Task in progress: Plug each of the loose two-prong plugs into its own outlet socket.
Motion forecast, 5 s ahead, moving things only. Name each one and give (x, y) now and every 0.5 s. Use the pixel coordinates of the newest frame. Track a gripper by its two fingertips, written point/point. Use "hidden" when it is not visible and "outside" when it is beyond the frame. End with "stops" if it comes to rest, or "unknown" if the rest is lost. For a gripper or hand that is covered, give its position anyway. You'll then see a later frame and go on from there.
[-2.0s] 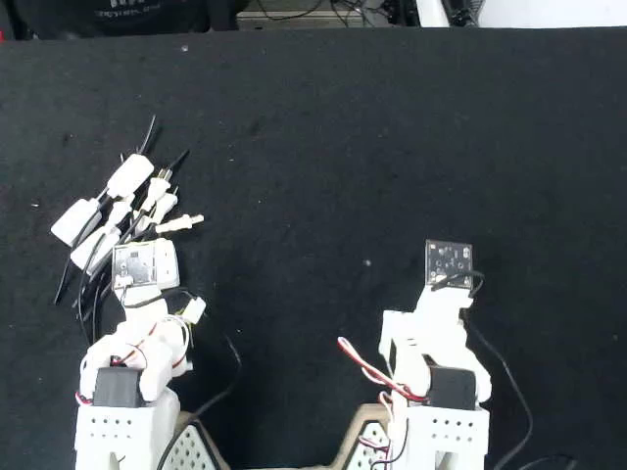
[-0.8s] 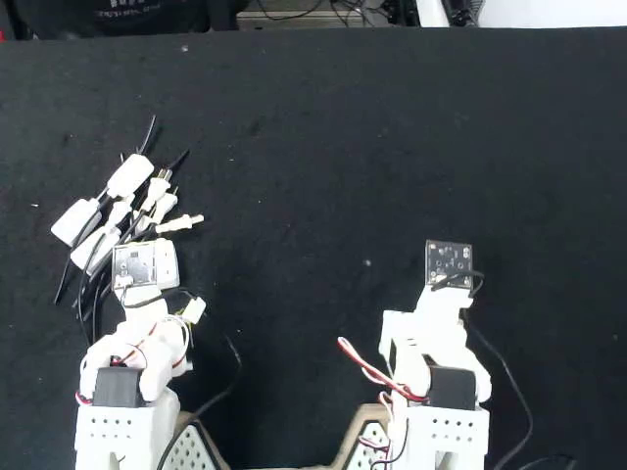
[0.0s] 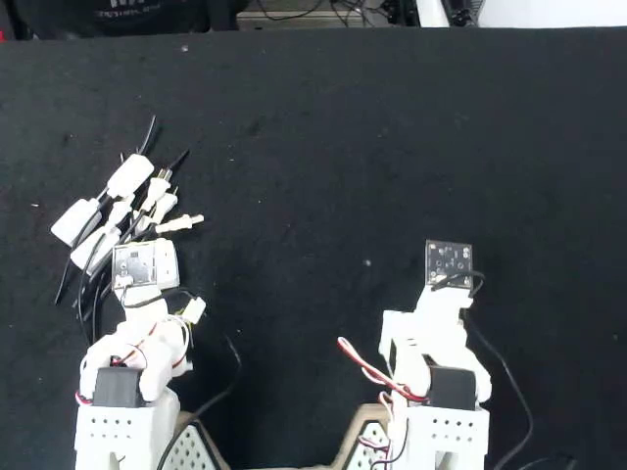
white outlet socket with black cord: (163, 263) (163, 263) (163, 263) (163, 263) (163, 263) (163, 263) (163, 263) (168, 264) (192, 267) (216, 274) (226, 285)
white two-prong plug with black cord: (178, 224) (178, 224) (178, 224) (178, 224) (178, 224) (178, 224) (178, 224) (178, 224) (195, 232) (232, 244) (245, 245)
left gripper: (165, 318)/(178, 318) (140, 308)/(154, 307) (115, 298)/(130, 295) (74, 296)/(91, 290) (56, 272)/(85, 263) (118, 251)/(161, 250) (140, 250)/(183, 250) (147, 248)/(185, 241) (178, 250)/(208, 252) (203, 256)/(232, 261) (203, 264)/(236, 271)
right gripper: (413, 315)/(423, 316) (411, 288)/(421, 288) (409, 260)/(420, 260) (441, 215)/(451, 215) (485, 234)/(515, 230) (381, 180)/(415, 177) (352, 215)/(382, 210) (352, 215)/(382, 210) (352, 217)/(382, 211) (356, 216)/(385, 211) (362, 212)/(390, 208)

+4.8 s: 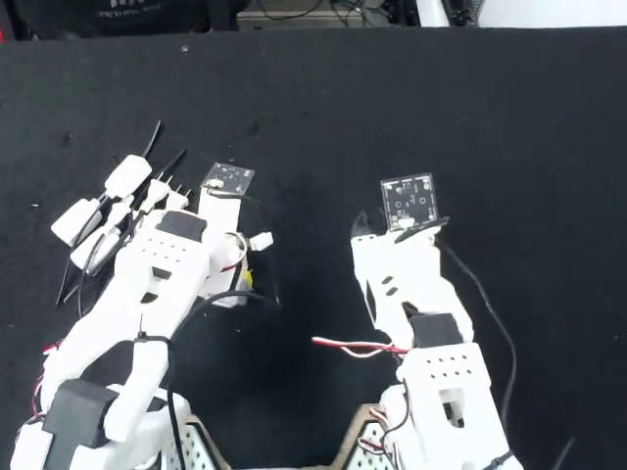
white outlet socket with black cord: (226, 283) (226, 288) (233, 291) (251, 288) (268, 285) (274, 287) hidden (276, 279) (294, 280) (317, 281) hidden
white two-prong plug with black cord: (250, 244) (239, 246) (233, 247) (234, 244) (235, 240) stops
left gripper: (214, 264)/(243, 271) (188, 264)/(225, 271) (166, 263)/(207, 267) (149, 259)/(192, 257) (133, 255)/(177, 247) (123, 255)/(167, 243) (115, 255)/(158, 242) (114, 256)/(157, 242) (114, 256)/(157, 242) (114, 256)/(157, 242) (107, 256)/(148, 242)
right gripper: (362, 211)/(390, 208) (362, 212)/(390, 208) (346, 222)/(374, 216) (306, 247)/(333, 234) (265, 272)/(292, 253) (259, 284)/(286, 264) (258, 285)/(284, 265) (262, 286)/(285, 267) (284, 290)/(299, 267) (309, 295)/(316, 266) (289, 276)/(298, 245)

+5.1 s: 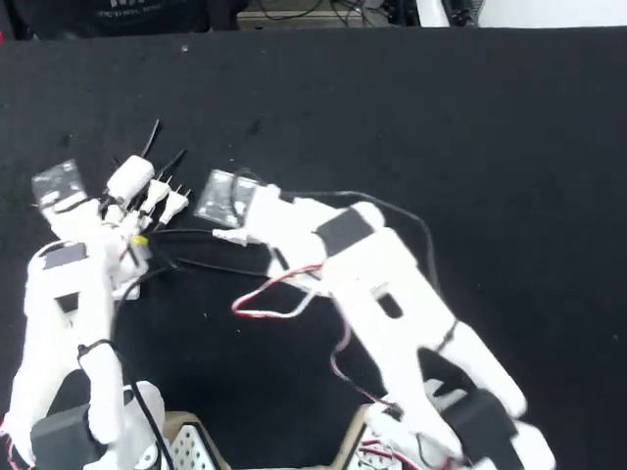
white outlet socket with black cord: (124, 274) (124, 274) (124, 274) (124, 274) (128, 274) (136, 272) (144, 271) stops
white two-prong plug with black cord: (235, 237) (234, 239) hidden hidden hidden hidden (412, 299) hidden hidden (390, 315) (388, 313)
left gripper: (106, 257)/(146, 242) (76, 276)/(106, 251) (76, 276)/(105, 251) (75, 276)/(104, 252) (82, 275)/(110, 251) (100, 272)/(126, 251) (117, 269)/(142, 250) (124, 268)/(148, 250) stops
right gripper: (282, 271)/(293, 240) (238, 257)/(254, 229) (228, 247)/(238, 229) (254, 217)/(262, 205) (316, 196)/(328, 186) (352, 236)/(365, 227) (388, 277)/(402, 268) (395, 298)/(407, 284) (382, 306)/(391, 283) (374, 305)/(392, 285) (374, 299)/(392, 291)

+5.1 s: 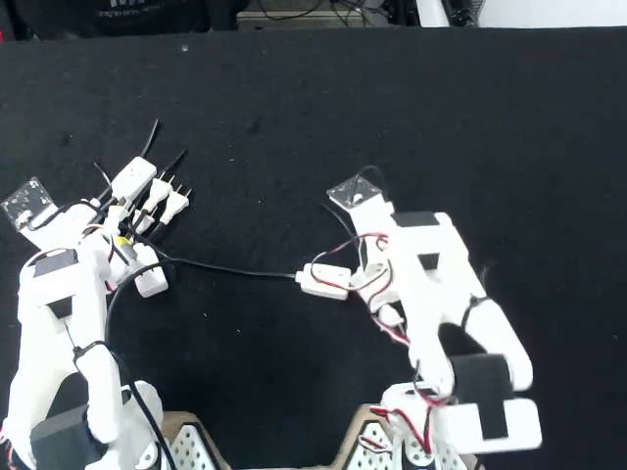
white two-prong plug with black cord: (388, 312) (416, 285) (412, 292) (405, 301) (405, 301) (405, 301) hidden (378, 293) (373, 291) (374, 295) (372, 299)
right gripper: (375, 299)/(390, 292) (406, 270)/(422, 267) (404, 272)/(424, 271) (403, 280)/(420, 270) (413, 288)/(414, 261) (413, 304)/(403, 283) (401, 293)/(403, 277) (385, 298)/(393, 284) (374, 297)/(384, 284) (377, 303)/(384, 288) (376, 306)/(383, 292)

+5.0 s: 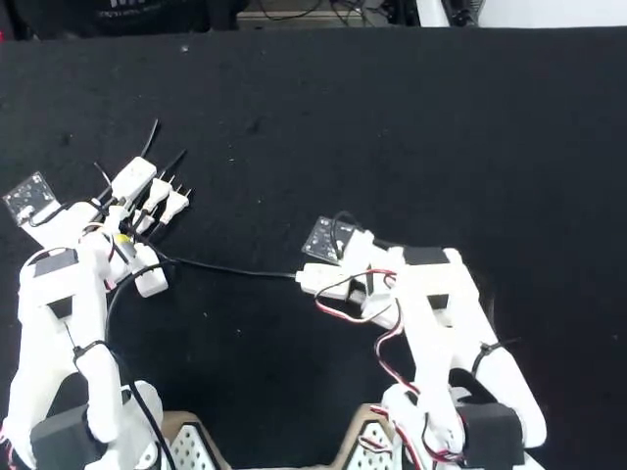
white outlet socket with black cord: (147, 270) (147, 270) (147, 270) (147, 270) (152, 276) (185, 293) (193, 298) stops
white two-prong plug with black cord: (372, 299) (374, 310) (380, 304) (313, 285) (282, 258) (250, 278) (243, 286) (242, 290) stops
left gripper: (124, 267)/(148, 249) (124, 267)/(148, 249) (124, 267)/(148, 249) (124, 268)/(148, 250) (130, 264)/(163, 253) (169, 261)/(210, 258) (177, 261)/(220, 260) stops
right gripper: (376, 306)/(383, 292) (375, 317)/(384, 303) (380, 311)/(389, 298) (312, 296)/(325, 286) (279, 268)/(292, 258) (249, 287)/(259, 276) (243, 294)/(252, 282) (242, 299)/(252, 286) stops

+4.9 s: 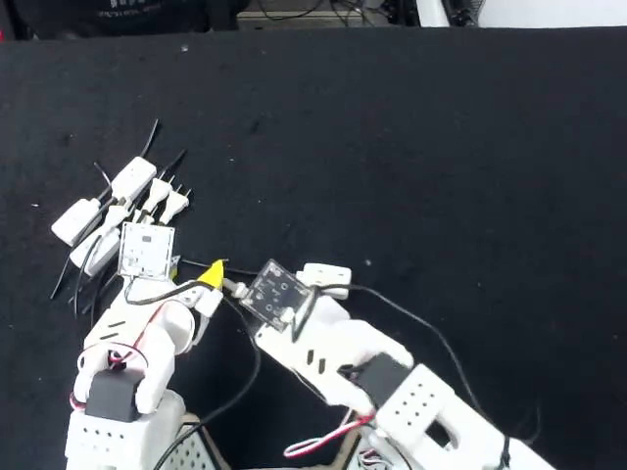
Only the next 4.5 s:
white two-prong plug with black cord: (243, 293) (242, 296) (243, 308) (245, 318) (246, 312) stops
right gripper: (244, 302)/(253, 289) (243, 305)/(252, 293) (244, 316)/(253, 303) (246, 326)/(255, 314) (246, 321)/(255, 307) (241, 321)/(250, 301) (235, 323)/(244, 297) stops

